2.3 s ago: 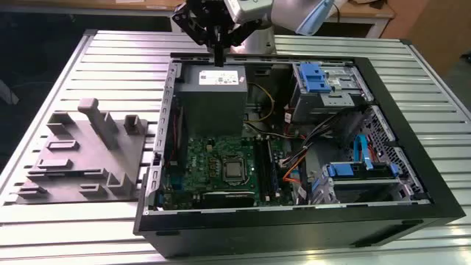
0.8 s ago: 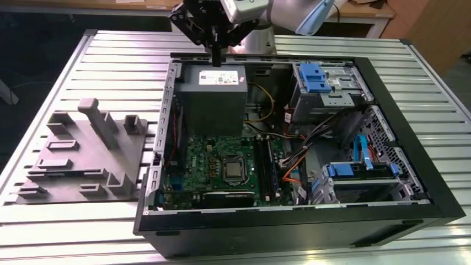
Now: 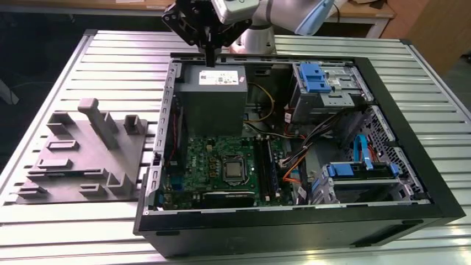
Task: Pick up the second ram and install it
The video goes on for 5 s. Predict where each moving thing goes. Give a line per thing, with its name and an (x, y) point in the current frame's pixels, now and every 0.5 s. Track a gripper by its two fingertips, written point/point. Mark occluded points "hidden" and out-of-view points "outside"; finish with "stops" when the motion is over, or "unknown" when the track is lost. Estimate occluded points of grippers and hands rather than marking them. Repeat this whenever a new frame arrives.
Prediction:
gripper: (212, 68)/(212, 68) (208, 68)/(208, 68) (203, 68)/(203, 68) (198, 69)/(197, 69) (192, 69)/(192, 69) (186, 69)/(186, 69) (180, 70)/(180, 70) (175, 70)/(175, 70) (170, 71)/(170, 71) (164, 72)/(164, 72) (156, 74)/(156, 74)

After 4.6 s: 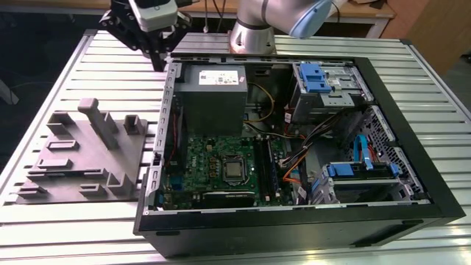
gripper: (162, 73)/(162, 73) (154, 74)/(154, 74) (147, 75)/(147, 75) (141, 76)/(141, 76) (135, 77)/(135, 77) (129, 78)/(129, 78) (124, 80)/(124, 80) (120, 82)/(120, 82) (115, 83)/(115, 83) (110, 84)/(110, 84) (106, 86)/(106, 86)

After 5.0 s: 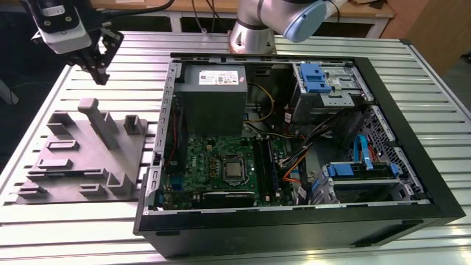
gripper: (106, 86)/(106, 86) (102, 87)/(101, 87) (98, 90)/(97, 90) (94, 93)/(94, 93) (90, 97)/(90, 97) (87, 101)/(87, 101) (83, 104)/(83, 104) (79, 107)/(79, 107) (75, 111)/(75, 111) (72, 115)/(72, 115) (69, 120)/(69, 120)

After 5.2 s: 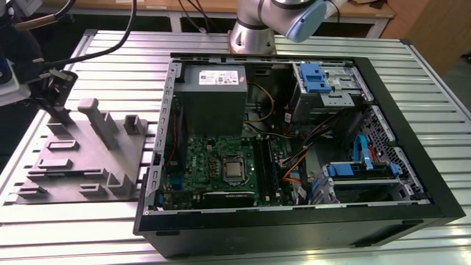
gripper: (67, 122)/(67, 122) (63, 125)/(63, 125) (61, 129)/(60, 129) (59, 133)/(59, 133) (58, 135)/(58, 135) stops

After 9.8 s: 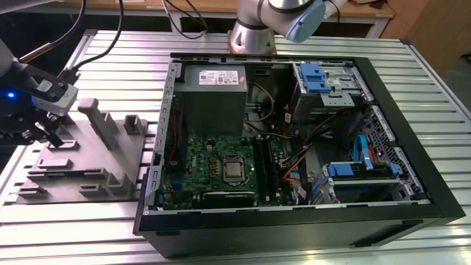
gripper: (61, 147)/(61, 147) (61, 148)/(61, 148) (61, 148)/(61, 149) (62, 149)/(62, 149) (62, 150)/(62, 150) (63, 151)/(63, 151) (67, 151)/(66, 151) (66, 152)/(66, 152) (66, 154)/(66, 154) stops

